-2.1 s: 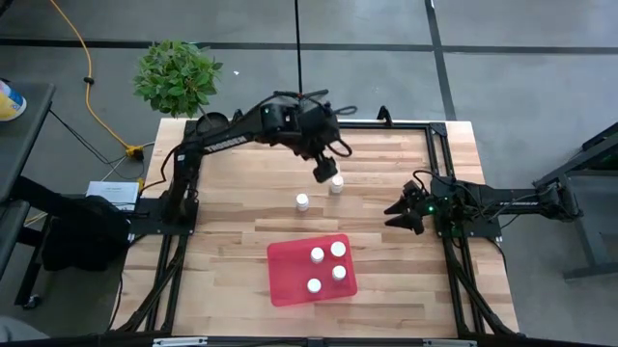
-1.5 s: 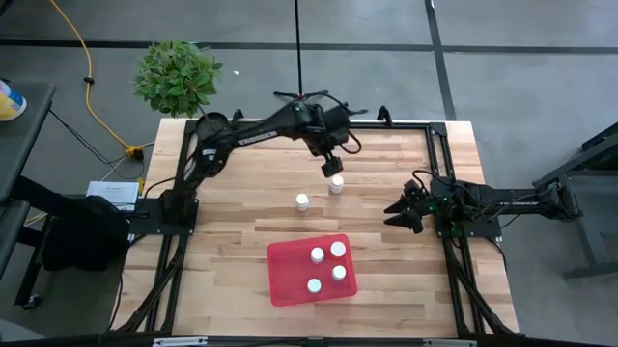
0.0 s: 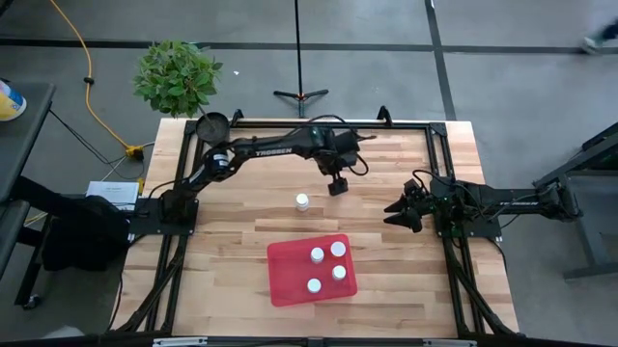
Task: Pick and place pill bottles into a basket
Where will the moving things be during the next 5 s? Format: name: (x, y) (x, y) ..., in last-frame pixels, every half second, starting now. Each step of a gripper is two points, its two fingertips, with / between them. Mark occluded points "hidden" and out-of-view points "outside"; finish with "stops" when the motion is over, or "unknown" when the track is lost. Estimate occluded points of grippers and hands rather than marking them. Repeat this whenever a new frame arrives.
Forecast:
white pill bottle: hidden hidden hidden hidden hidden hidden hidden hidden (320, 152) (301, 176) (293, 209)
robot's left gripper: (335, 168)/(341, 188) (336, 170)/(342, 190) (335, 170)/(341, 190) (335, 171)/(341, 190) (338, 175)/(341, 184) (339, 172)/(342, 182) (341, 162)/(344, 172) (337, 150)/(341, 161) (326, 135)/(330, 147) (304, 164)/(305, 177) (290, 197)/(291, 212)

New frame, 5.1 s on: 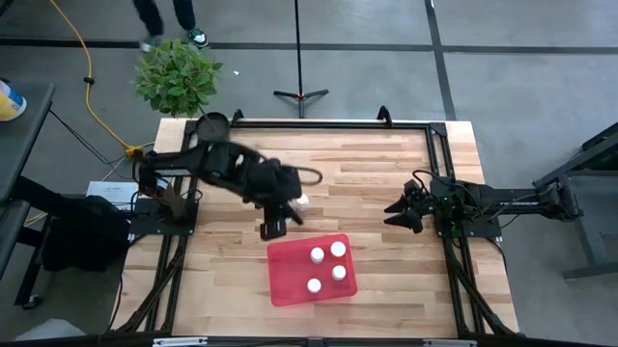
white pill bottle: (292, 213) hidden hidden hidden hidden (295, 270) (295, 273) (290, 276) (290, 278) hidden hidden
robot's left gripper: (289, 200)/(291, 215) (281, 216)/(284, 231) (280, 236)/(283, 250) (291, 254)/(294, 267) (293, 265)/(296, 277) (299, 257)/(303, 269) (297, 265)/(302, 276) (292, 267)/(297, 278) (293, 270)/(298, 281) (296, 272)/(301, 284) (298, 276)/(302, 289)

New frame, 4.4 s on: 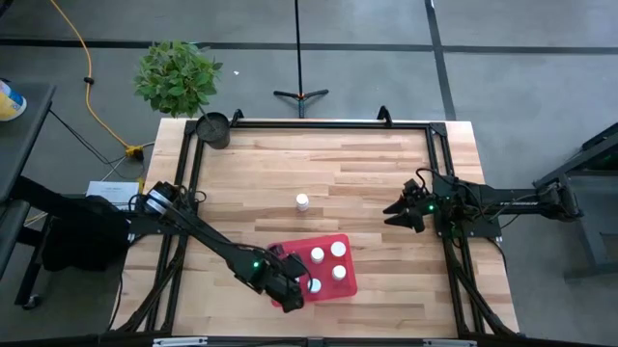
robot's left gripper: (295, 271)/(300, 283) (298, 276)/(302, 288) (296, 269)/(304, 296) (308, 260)/(316, 285) (307, 207)/(319, 232) (294, 183)/(310, 203) (290, 176)/(307, 193) (285, 188)/(299, 204) (300, 189)/(315, 206) (299, 190)/(314, 208) (295, 191)/(310, 210)

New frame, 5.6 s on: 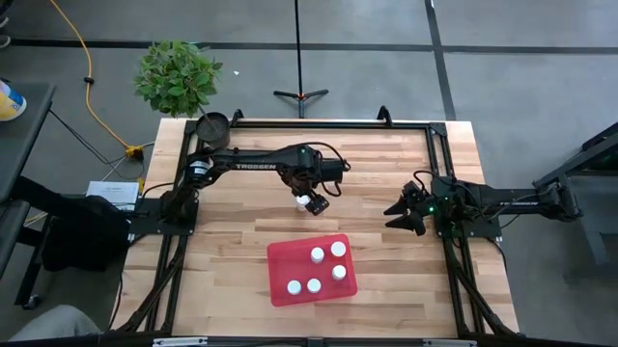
white pill bottle: (302, 202) (302, 202) (302, 202) (302, 202) (302, 202) (302, 202) (302, 203) (301, 202) (297, 193) (294, 178) (287, 195)
robot's left gripper: (294, 187)/(310, 206) (294, 188)/(310, 207) (298, 191)/(313, 210) (298, 188)/(313, 206) (296, 191)/(310, 210) (296, 194)/(307, 209) (298, 197)/(305, 206) (296, 198)/(302, 207) (296, 186)/(301, 197) (297, 165)/(304, 176) (278, 185)/(282, 196)

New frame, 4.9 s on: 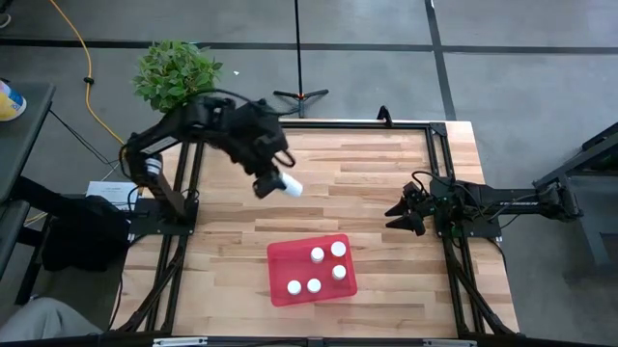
white pill bottle: (290, 185) (275, 233) hidden hidden hidden hidden hidden (293, 260) stops
robot's left gripper: (281, 176)/(286, 186) (268, 223)/(271, 236) (264, 237)/(269, 250) (273, 249)/(278, 262) (288, 246)/(292, 258) (291, 248)/(295, 261) (293, 254)/(298, 266) (289, 251)/(295, 269) (291, 247)/(298, 267) (303, 225)/(310, 248) (291, 181)/(303, 204)

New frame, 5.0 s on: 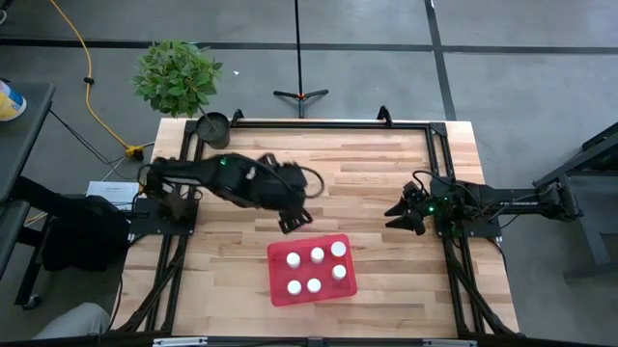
robot's left gripper: (291, 181)/(303, 204) (274, 145)/(288, 168) (269, 155)/(280, 175) (255, 166)/(260, 182) (245, 169)/(248, 184) (243, 178)/(243, 195) (239, 181)/(238, 198) (241, 182)/(241, 199) (239, 184)/(242, 198) (242, 189)/(241, 210) (241, 187)/(241, 208)
robot's right gripper: (387, 225)/(385, 215) (387, 226)/(385, 216) (387, 225)/(385, 216) (385, 218)/(382, 209) (386, 214)/(381, 202) (405, 211)/(395, 194) (401, 209)/(395, 190) (399, 204)/(394, 186) (396, 197)/(395, 179) stops

